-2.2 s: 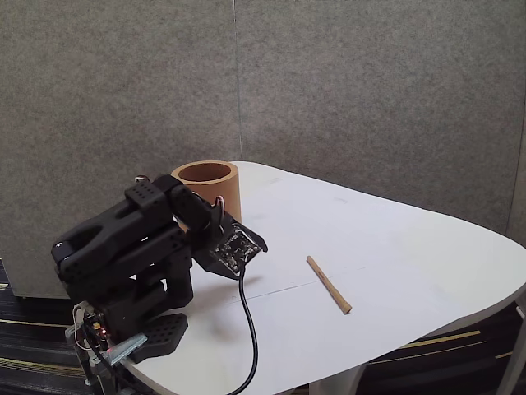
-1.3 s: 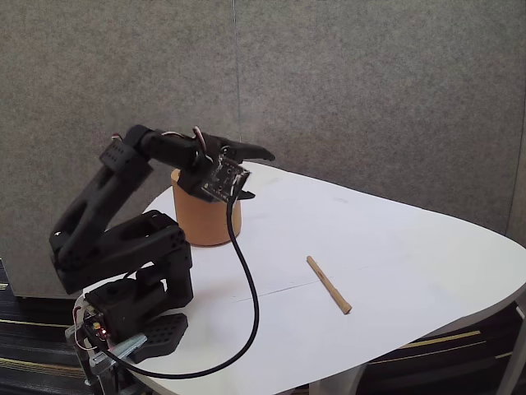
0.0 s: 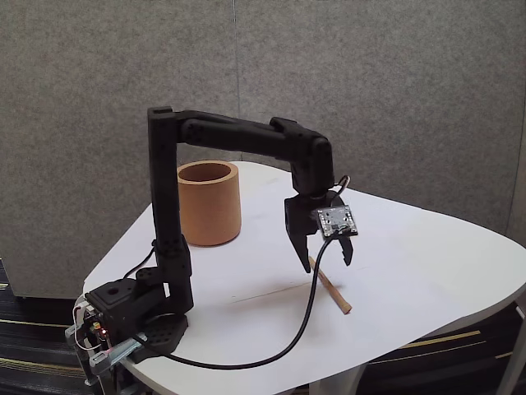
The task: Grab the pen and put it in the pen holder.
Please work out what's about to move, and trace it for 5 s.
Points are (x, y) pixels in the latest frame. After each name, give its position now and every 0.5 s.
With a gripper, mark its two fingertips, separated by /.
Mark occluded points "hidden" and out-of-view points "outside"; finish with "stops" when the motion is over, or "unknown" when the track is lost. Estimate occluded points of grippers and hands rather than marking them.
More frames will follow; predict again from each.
wooden pen: (329, 285) (329, 285) (329, 285) (328, 284) (326, 279) (324, 274) (317, 263) (293, 226) (269, 189) (252, 165) (236, 117)
black robot gripper: (309, 272)/(348, 265) (308, 279)/(345, 272) (308, 284)/(343, 277) (309, 283)/(341, 276) (311, 277)/(335, 272) (313, 272)/(328, 268) (310, 261)/(318, 257) (286, 226)/(292, 220) (261, 192)/(266, 184) (246, 171)/(249, 161) (231, 123)/(230, 114)

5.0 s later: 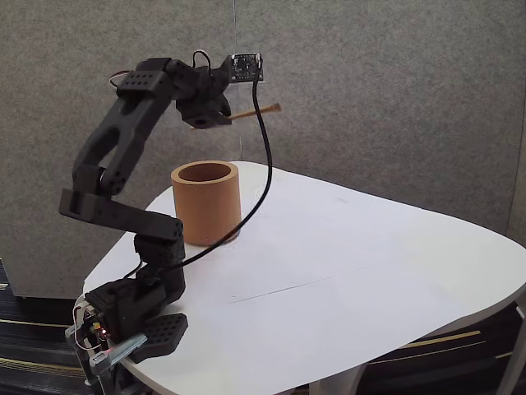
wooden pen: (236, 117) (229, 99) (218, 118) (207, 137) (202, 146) (203, 160) (208, 169) (212, 177) (217, 186) hidden hidden
black robot gripper: (231, 123)/(230, 114) (228, 105)/(224, 99) (218, 124)/(212, 120) (208, 143)/(201, 141) (203, 152)/(196, 150) (203, 166)/(196, 164) (204, 166)/(187, 160) (205, 166)/(178, 157) (205, 165)/(168, 153) (231, 170)/(206, 150) (256, 174)/(243, 146)

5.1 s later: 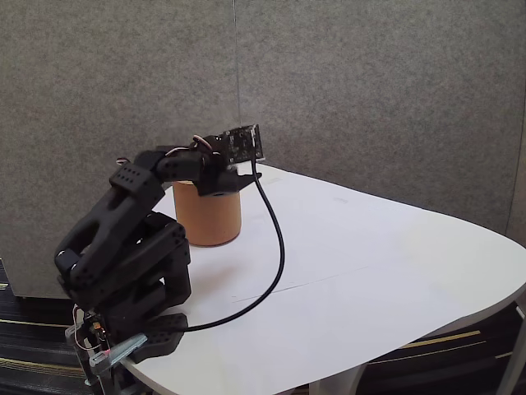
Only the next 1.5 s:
black robot gripper: (261, 174)/(251, 146) (242, 232)/(250, 203) (232, 267)/(249, 237) (234, 267)/(250, 238)

